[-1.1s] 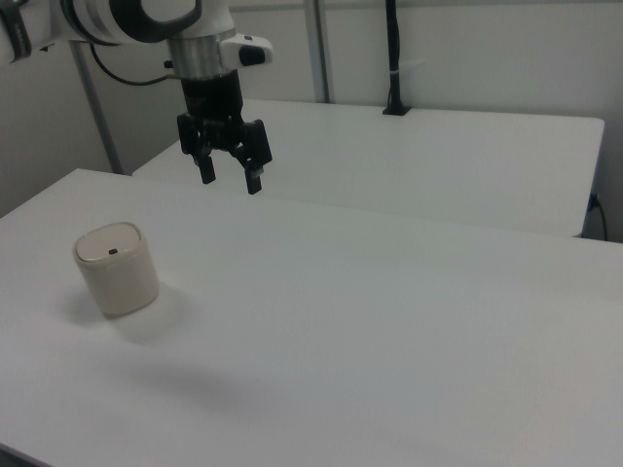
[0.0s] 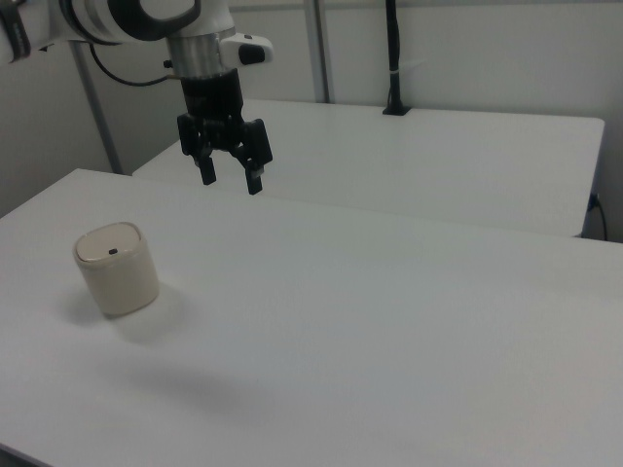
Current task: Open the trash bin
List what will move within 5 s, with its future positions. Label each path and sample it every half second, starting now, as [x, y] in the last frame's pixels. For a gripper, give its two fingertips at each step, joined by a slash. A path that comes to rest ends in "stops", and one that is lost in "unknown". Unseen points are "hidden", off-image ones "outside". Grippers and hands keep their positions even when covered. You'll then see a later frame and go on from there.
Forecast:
gripper: [255, 192]/[213, 184] [255, 192]/[213, 184] [255, 192]/[213, 184] [248, 191]/[206, 183] [232, 195]/[190, 188] [226, 198]/[183, 194] [181, 201]/[151, 203] [127, 209]/[126, 209] [110, 242]/[110, 242] [106, 248]/[105, 248] [112, 252]/[111, 252]

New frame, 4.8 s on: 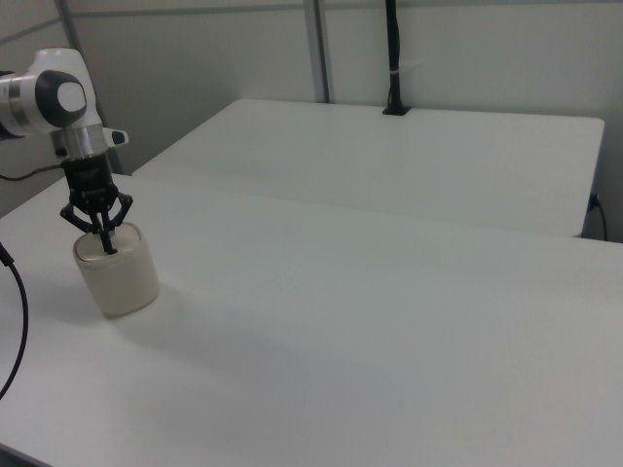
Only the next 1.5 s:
small cream trash bin: [117, 269] [115, 264] [114, 259] [112, 254]
gripper: [111, 251]/[110, 251] [112, 251]/[111, 252] [124, 218]/[123, 218] [209, 205]/[187, 206]

